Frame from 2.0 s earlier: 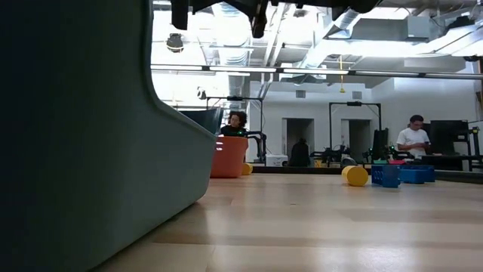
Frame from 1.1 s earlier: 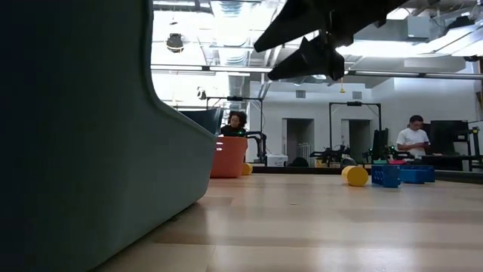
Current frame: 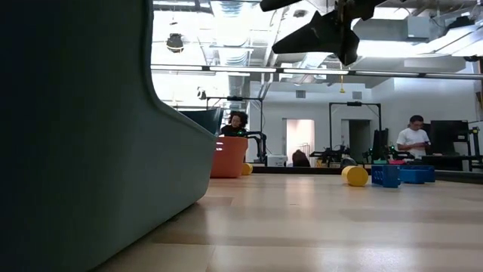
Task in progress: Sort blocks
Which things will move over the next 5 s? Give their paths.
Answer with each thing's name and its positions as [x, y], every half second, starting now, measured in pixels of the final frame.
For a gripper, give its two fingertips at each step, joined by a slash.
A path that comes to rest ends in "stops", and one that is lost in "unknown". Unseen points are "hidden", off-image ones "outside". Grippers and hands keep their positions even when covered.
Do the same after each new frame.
robot's left gripper: outside outside [135, 13]/outside [206, 4]/outside [202, 26]/[188, 22] [198, 47]/[187, 44] [198, 45]/[187, 42] [199, 43]/[188, 39] [198, 48]/[187, 45] stops
robot's right gripper: [262, 9]/[274, 50] [267, 24]/[280, 60] [327, 103]/[332, 110] [370, 114]/[379, 119] [400, 110]/[405, 111] [479, 110]/[462, 108] outside outside outside outside outside

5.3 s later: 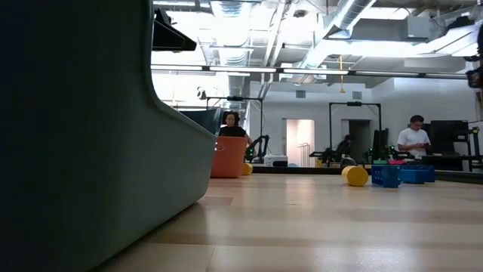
yellow cylinder block: hidden hidden [405, 163] [348, 120] [297, 72] [270, 37] [220, 12] [184, 6] hidden [149, 17] [156, 24]
robot's left gripper: [198, 49]/[187, 47] [200, 40]/[189, 35] [192, 33]/[179, 28] [188, 42]/[176, 40] [164, 31]/[152, 25] [157, 28]/[147, 22] [155, 33]/[144, 28] [154, 15]/[146, 3] [119, 1]/outside [98, 12]/[61, 0] [140, 21]/[120, 28]
robot's right gripper: outside outside [393, 173]/[404, 170] [331, 129]/[342, 133] [280, 74]/[291, 83] [253, 39]/[265, 50] [203, 12]/[218, 24] outside outside outside/[138, 5] [140, 2]/[146, 24]

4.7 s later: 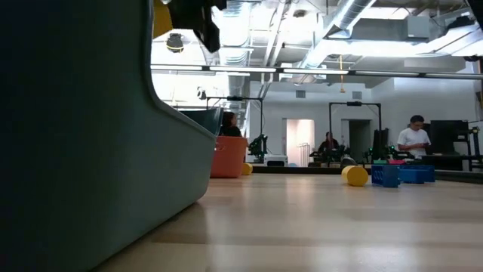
yellow cylinder block: [149, 17] [160, 29] [162, 28] [156, 30] [146, 35] hidden hidden hidden hidden hidden hidden
robot's left gripper: [115, 28]/[85, 30] [147, 7]/[126, 15] [168, 14]/[144, 24] [172, 23]/[158, 30] [118, 33]/[98, 32] outside outside outside outside outside outside
robot's right gripper: outside/[140, 19] [144, 9]/[150, 30] [144, 8]/[150, 30] [143, 5]/[153, 40] [197, 17]/[207, 52] [243, 46]/[253, 69] [270, 59]/[280, 76] [278, 60]/[287, 76] [276, 55]/[286, 72] [277, 50]/[287, 68] [304, 65]/[312, 73]

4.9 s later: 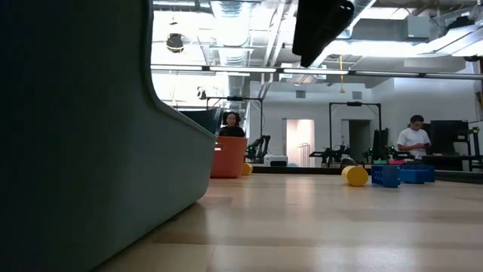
robot's left gripper: outside [54, 100]/[16, 96] outside outside [89, 97]/[57, 81] [85, 160]/[53, 155] [81, 175]/[47, 173] [131, 172]/[104, 176] [203, 156]/[183, 166] [191, 128]/[183, 126] [156, 155]/[153, 149]
robot's right gripper: [298, 57]/[306, 68] [293, 65]/[304, 74] [303, 63]/[314, 72] [303, 61]/[314, 70] [325, 84]/[334, 85] [334, 80]/[341, 85] [327, 77]/[334, 83] [322, 73]/[329, 80] [327, 68]/[334, 77] [341, 67]/[348, 75] [337, 60]/[341, 69]

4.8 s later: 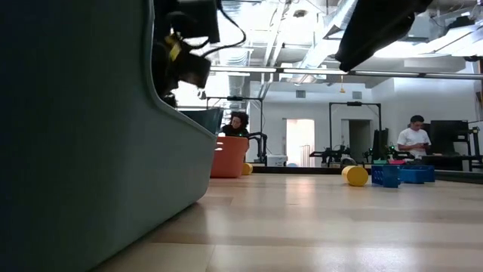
robot's left gripper: [160, 147]/[156, 142] [163, 159]/[162, 157] [167, 178]/[165, 181] [165, 178]/[164, 179] [158, 149]/[154, 148] [144, 174]/[142, 175] [153, 180]/[151, 182] [154, 177]/[152, 178] [172, 94]/[170, 96] [130, 130]/[132, 131] [123, 153]/[127, 154]
robot's right gripper: [336, 61]/[342, 70] [334, 59]/[339, 67] [333, 58]/[338, 67] [334, 58]/[338, 67] [330, 60]/[336, 68] [326, 58]/[331, 67] [325, 59]/[330, 67] [326, 59]/[332, 68] [322, 55]/[330, 67] [318, 46]/[328, 57] [329, 114]/[340, 112]

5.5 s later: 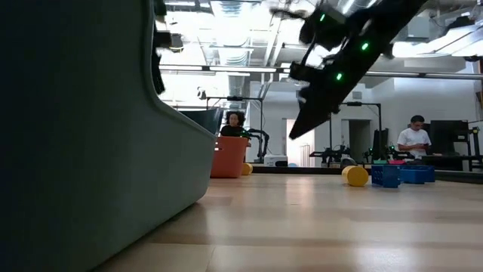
yellow cylinder block: [245, 169] [245, 169] [245, 169] [245, 169] [245, 169] [245, 169] [248, 169] [257, 169] [254, 143] [240, 100] [226, 57]
robot's left gripper: [161, 97]/[165, 94] [183, 75]/[185, 70] [189, 76]/[192, 70] [189, 78]/[193, 73] [189, 77]/[193, 73] [189, 77]/[193, 72] [190, 76]/[194, 71] [190, 76]/[194, 71] [185, 88]/[185, 87] [188, 91]/[181, 101] [208, 48]/[204, 59]
robot's right gripper: [289, 139]/[295, 137] [263, 159]/[267, 154] [247, 158]/[251, 153] [243, 160]/[248, 157] [243, 163]/[247, 159] [246, 163]/[248, 159] [245, 171]/[248, 167] [254, 175]/[254, 172] [270, 151]/[271, 152] [256, 80]/[260, 93] [222, 25]/[222, 58]

